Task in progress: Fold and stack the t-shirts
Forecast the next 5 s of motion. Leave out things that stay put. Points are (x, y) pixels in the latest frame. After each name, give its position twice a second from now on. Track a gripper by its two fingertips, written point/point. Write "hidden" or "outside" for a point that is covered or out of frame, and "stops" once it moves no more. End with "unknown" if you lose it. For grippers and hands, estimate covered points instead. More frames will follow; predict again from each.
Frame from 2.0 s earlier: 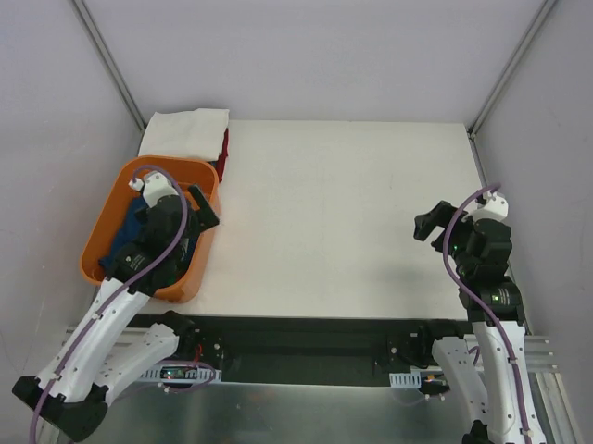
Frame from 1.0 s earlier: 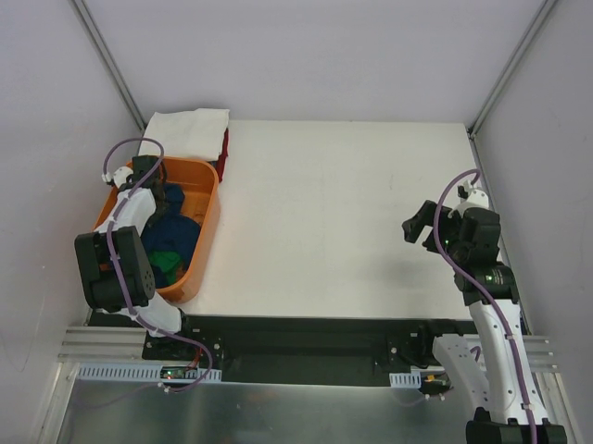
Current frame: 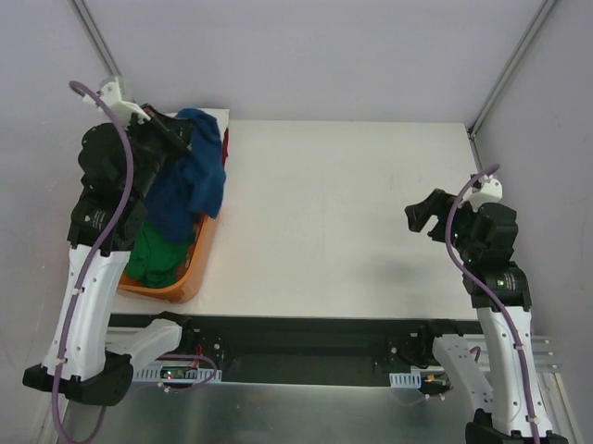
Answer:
dark blue t-shirt: (180, 178) (281, 183) (359, 211) (329, 238) (328, 239) (328, 239) (328, 239) (327, 239) (323, 239) stops
robot's left gripper: (190, 119)/(191, 119) (318, 131)/(319, 132) (340, 146)/(342, 147) (260, 224)/(291, 227) (298, 275)/(329, 284) (332, 289)/(356, 296) (337, 286)/(351, 290) (334, 280)/(336, 281) (307, 279)/(308, 280) (277, 267)/(278, 267) (248, 266)/(249, 266)
robot's right gripper: (408, 207)/(438, 215) (395, 215)/(425, 223) (404, 215)/(436, 223) (405, 217)/(438, 226) (404, 219)/(437, 228) (406, 219)/(439, 228) (407, 219)/(440, 228) (406, 221)/(439, 230) (404, 222)/(437, 231) (399, 226)/(431, 235) (389, 246)/(419, 256)

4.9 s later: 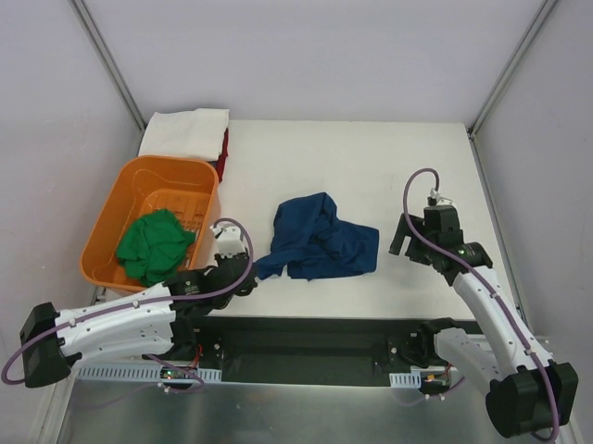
dark blue t-shirt: (320, 241) (320, 241) (320, 241) (317, 240) (320, 243) (331, 240) (343, 203) (355, 214) (364, 220) stops
robot's left gripper: (252, 266)/(252, 266) (248, 268)/(248, 268) (248, 268)/(248, 268) (247, 268)/(248, 268) (239, 235)/(240, 235) (173, 167)/(173, 167) (226, 55)/(227, 55) (202, 96)/(203, 96) (230, 188)/(264, 187) (274, 222)/(305, 226) (267, 248)/(297, 249)
robot's right gripper: (393, 246)/(424, 255) (374, 251)/(403, 260) (366, 261)/(380, 267) (365, 259)/(365, 259) (400, 212)/(400, 212) (493, 163)/(493, 163) (474, 57)/(474, 57) (534, 133)/(535, 133) (454, 237)/(492, 248) (406, 239)/(439, 249) (376, 256)/(406, 262)

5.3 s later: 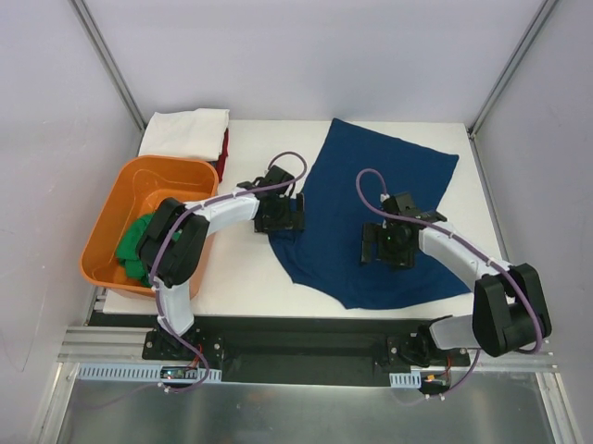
dark blue t-shirt: (367, 220) (361, 217) (359, 216) (359, 215) (359, 213) (355, 215) (353, 217) (353, 218) (353, 216) (351, 211) (351, 211)
robot's left gripper: (272, 232)/(302, 230) (257, 211)/(285, 204) (271, 206)/(301, 203) (283, 242)/(312, 240) (282, 203)/(309, 198) (283, 171)/(309, 167) (280, 170)/(309, 170) (297, 214)/(325, 218) (269, 199)/(296, 198) (284, 172)/(309, 169) (294, 197)/(323, 198)
robot's right gripper: (360, 265)/(389, 269) (302, 269)/(328, 267) (360, 217)/(392, 219) (370, 210)/(398, 217) (360, 233)/(385, 242) (306, 260)/(331, 261) (365, 209)/(393, 216) (370, 212)/(396, 223) (344, 258)/(370, 266) (327, 245)/(356, 247) (391, 196)/(418, 209)

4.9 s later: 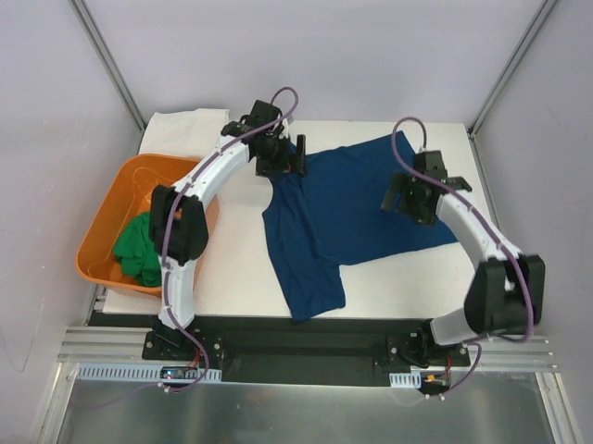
dark blue t-shirt: (351, 211) (351, 211) (344, 216) (341, 215) (341, 215) (341, 215) (340, 215) (333, 219) (332, 219) (334, 216) (341, 212)
robot's left gripper: (281, 178)/(309, 177) (301, 233)/(329, 232) (281, 208)/(308, 202) (275, 202)/(303, 199) (253, 266)/(274, 262) (263, 269)/(276, 265) (265, 272)/(266, 272) (259, 293)/(259, 293) (257, 297)/(257, 297) (259, 300)/(260, 300) (263, 299)/(264, 299)
robot's right gripper: (383, 211)/(413, 221) (391, 205)/(416, 219) (372, 246)/(396, 261) (393, 235)/(421, 251) (390, 264)/(418, 281) (391, 277)/(419, 294) (387, 290)/(415, 307) (391, 267)/(421, 282) (395, 218)/(421, 232) (409, 200)/(433, 216) (420, 191)/(443, 207)

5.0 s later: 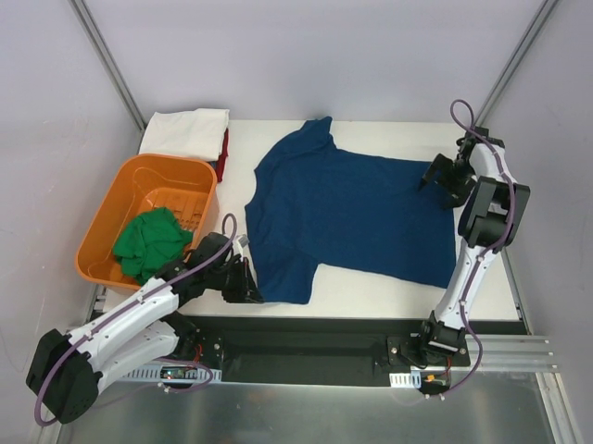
dark blue t-shirt: (341, 212) (342, 212) (342, 212) (343, 212) (344, 210) (346, 204) (346, 193) (348, 191) stops
robot's left gripper: (263, 299)/(264, 299) (266, 291)/(267, 291) (271, 282)/(272, 282) (273, 278)/(273, 278) (278, 262)/(278, 262) (284, 229)/(285, 229) (286, 194)/(287, 194) (282, 174)/(282, 174) (285, 161)/(286, 161) (274, 154)/(300, 152) (271, 183)/(298, 180)
robot's right gripper: (420, 191)/(443, 207) (433, 250)/(454, 277) (436, 274)/(447, 297) (435, 278)/(443, 294) (438, 278)/(438, 278) (440, 252)/(440, 252) (447, 229)/(447, 229) (444, 216)/(444, 216) (447, 208)/(447, 209) (436, 188)/(455, 206) (411, 207)/(435, 225)

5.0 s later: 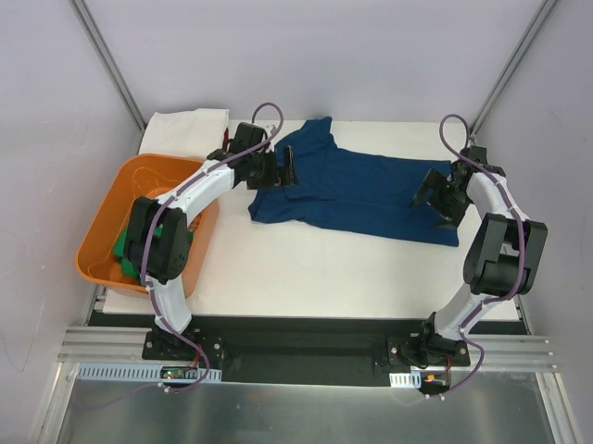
dark blue t-shirt: (349, 187) (349, 187) (340, 211) (334, 239) (334, 252) stops
robot's left gripper: (271, 186)/(298, 183) (270, 208)/(296, 204) (257, 240)/(284, 235) (250, 282)/(279, 276) (247, 297)/(274, 290) (248, 289)/(277, 283) (257, 286)/(275, 283) (265, 284)/(274, 282) (274, 273)/(274, 273) (279, 265)/(280, 265) (288, 257)/(289, 257)
robot's right gripper: (410, 208)/(434, 225) (404, 217)/(428, 233) (407, 234)/(429, 253) (404, 257)/(425, 279) (415, 270)/(439, 292) (407, 251)/(434, 269) stops

